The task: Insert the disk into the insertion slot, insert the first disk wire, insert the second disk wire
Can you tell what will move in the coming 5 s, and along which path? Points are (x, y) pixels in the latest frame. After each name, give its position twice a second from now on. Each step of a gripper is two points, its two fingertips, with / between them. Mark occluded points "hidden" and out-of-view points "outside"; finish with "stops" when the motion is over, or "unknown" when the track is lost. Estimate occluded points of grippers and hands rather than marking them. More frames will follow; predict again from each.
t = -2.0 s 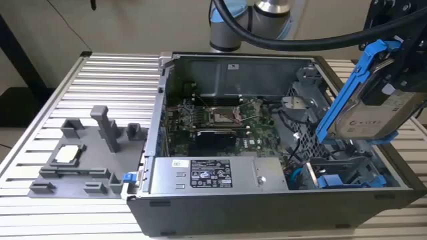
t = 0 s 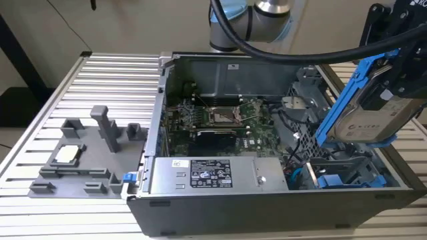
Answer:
hard disk in blue caddy: (371, 101) (372, 105) (374, 108) (373, 111) (372, 115) (370, 118) (367, 123) (365, 127) (363, 130) (361, 132) (359, 135)
gripper: (359, 96)/(369, 108) (361, 100)/(371, 112) (363, 103)/(372, 114) (363, 105)/(373, 117) (361, 110)/(370, 122) (359, 114)/(369, 126) (357, 117)/(367, 130) (355, 122)/(365, 134) (353, 125)/(362, 137) (350, 127)/(358, 139) (350, 128)/(358, 140)

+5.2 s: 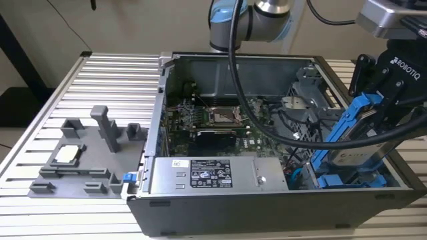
hard disk in blue caddy: (358, 136) (356, 139) (354, 142) (351, 145) (348, 149) (346, 153) (345, 155) (343, 158) (339, 170) (336, 180) (336, 180)
gripper: (350, 129)/(358, 141) (349, 131)/(357, 143) (346, 133)/(354, 145) (343, 137)/(351, 149) (341, 140)/(348, 152) (338, 143)/(345, 155) (336, 145)/(343, 157) (336, 145)/(343, 157) (334, 142)/(345, 160) (338, 137)/(349, 155) (344, 128)/(357, 147)

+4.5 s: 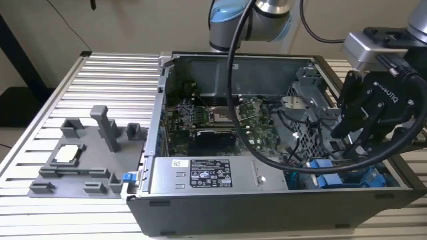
gripper: (338, 137)/(349, 155) (344, 128)/(357, 147) (347, 127)/(360, 146) (355, 125)/(368, 144) (360, 123)/(373, 142) (358, 120)/(372, 138) (355, 117)/(368, 134) (355, 117)/(368, 134) (354, 117)/(367, 134) stops

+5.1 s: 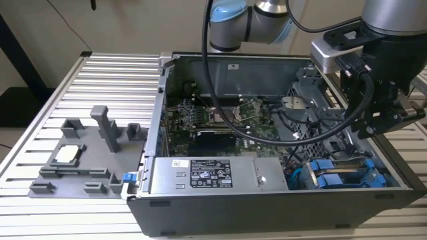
gripper: (351, 118)/(364, 135) (351, 118)/(364, 135) (354, 123)/(361, 131) (356, 125)/(359, 129) (356, 125)/(359, 129) (355, 127)/(358, 131) (354, 129)/(358, 133) (354, 130)/(358, 135) (356, 133)/(359, 138) (357, 137)/(360, 141) (358, 140)/(361, 144)

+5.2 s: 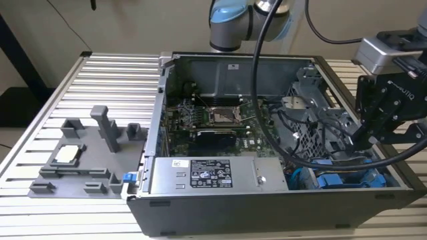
gripper: (358, 141)/(362, 146) (359, 144)/(362, 148) (359, 144)/(362, 148) (359, 144)/(362, 148) (357, 140)/(360, 145) (360, 143)/(363, 148) (359, 146)/(362, 151) (357, 149)/(360, 153) (356, 151)/(359, 156) stops

